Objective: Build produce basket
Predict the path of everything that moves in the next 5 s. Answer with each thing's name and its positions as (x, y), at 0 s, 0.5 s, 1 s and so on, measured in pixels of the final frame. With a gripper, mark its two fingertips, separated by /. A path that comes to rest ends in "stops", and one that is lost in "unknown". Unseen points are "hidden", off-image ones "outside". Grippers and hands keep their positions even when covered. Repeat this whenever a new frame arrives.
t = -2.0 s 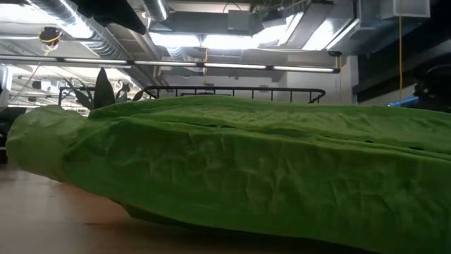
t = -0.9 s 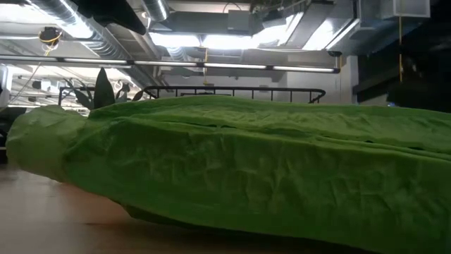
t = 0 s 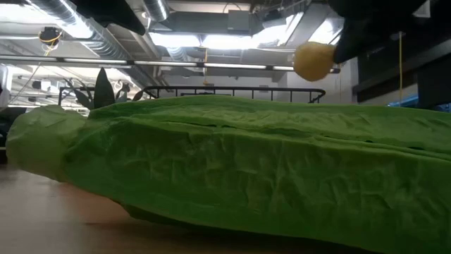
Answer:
yellow pear: (317, 61) (277, 64) (266, 66) (265, 68) hidden hidden hidden hidden hidden hidden hidden
robot's right gripper: (327, 65)/(327, 65) (286, 68)/(286, 68) (275, 72)/(275, 72) (275, 72)/(275, 73) (271, 71)/(279, 73) (247, 41)/(253, 44) (261, 30)/(262, 40) (260, 114)/(256, 117) (282, 156)/(272, 151) (303, 166)/(290, 161) (271, 172)/(264, 169)

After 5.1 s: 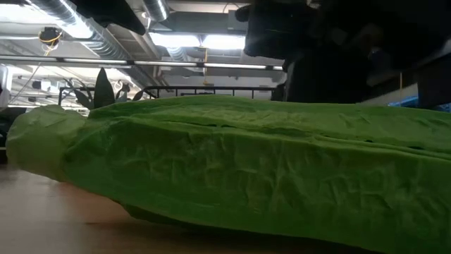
dark green cucumber: hidden hidden hidden hidden hidden hidden hidden hidden (252, 89) (260, 31) (259, 56)
robot's right gripper: (264, 166)/(260, 167) (228, 110)/(224, 117) (215, 103)/(212, 107) (237, 124)/(226, 126) (277, 200)/(259, 187) (269, 194)/(253, 183) (278, 197)/(266, 187) (268, 189)/(268, 187) (236, 112)/(237, 111) (253, 33)/(254, 31) (257, 73)/(257, 71)

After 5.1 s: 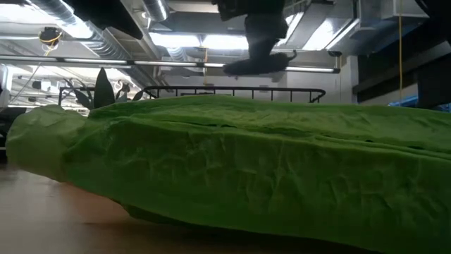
robot's right gripper: (251, 76)/(251, 74) (245, 81)/(250, 78) (289, 83)/(289, 83) (371, 101)/(361, 96) outside (423, 88)/(433, 90) outside outside (435, 140)/(442, 133) outside (447, 128)/(447, 128)

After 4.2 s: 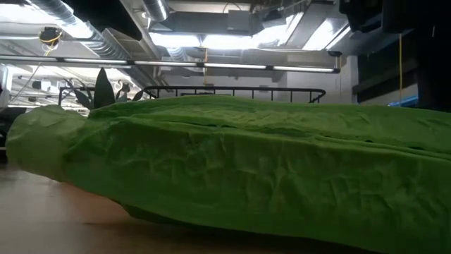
robot's left gripper: (141, 34)/(140, 33) (141, 34)/(140, 33) (141, 34)/(140, 33) (140, 35)/(140, 34) (140, 35)/(140, 34) (139, 37)/(138, 36) (121, 41)/(120, 38) (95, 82)/(93, 79) (16, 132)/(11, 130) (46, 138)/(42, 137) (28, 158)/(9, 160)
robot's right gripper: (437, 138)/(440, 135) outside (419, 117)/(419, 117) (312, 85)/(312, 85) (252, 30)/(252, 30) (257, 55)/(257, 55) (241, 50)/(241, 50) (259, 62)/(259, 63) (309, 144)/(315, 144) (296, 146)/(305, 147) (296, 146)/(305, 147)

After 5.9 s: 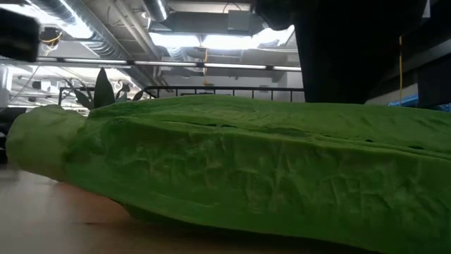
dark green cucumber: hidden hidden hidden hidden hidden (164, 22) (209, 55) (221, 74) hidden hidden hidden
corn in green husk: (259, 168) (259, 168) (259, 168) (259, 168) (262, 170) (267, 168) (268, 168) (267, 168) (265, 169) (197, 167) (174, 165)
robot's left gripper: outside outside outside outside (25, 67)/(16, 68) (189, 26)/(186, 27) (222, 51)/(220, 50) (233, 88)/(229, 86) (171, 58)/(167, 55) (127, 34)/(124, 29) (88, 35)/(86, 28)
robot's right gripper: (296, 142)/(305, 143) (296, 139)/(305, 142) (295, 139)/(305, 141) (324, 146)/(331, 149) outside outside outside outside outside (252, 120)/(257, 132) (146, 78)/(158, 86)

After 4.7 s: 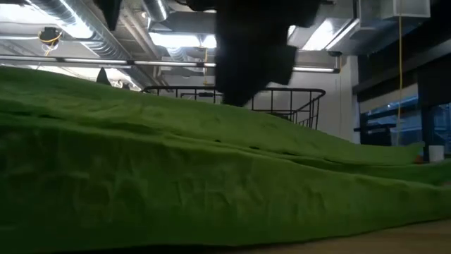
orange fruit cluster: hidden hidden hidden hidden hidden hidden (167, 23) (233, 43) (255, 69) hidden hidden
robot's left gripper: (114, 29)/(111, 23) (80, 40)/(77, 33) (75, 53)/(70, 46) (79, 52)/(75, 45) (79, 52)/(75, 45) (80, 52)/(75, 45) (82, 53)/(78, 47) (83, 53)/(79, 47) (83, 53)/(80, 48) (83, 53)/(80, 48) (29, 25)/(15, 5)
robot's right gripper: (202, 98)/(209, 112) (134, 69)/(147, 76) (128, 88)/(139, 89) (135, 127)/(145, 124) (143, 136)/(150, 134) (117, 83)/(117, 83) outside (238, 36)/(238, 36) (239, 57)/(242, 56) (238, 53)/(246, 56) (268, 9)/(268, 20)

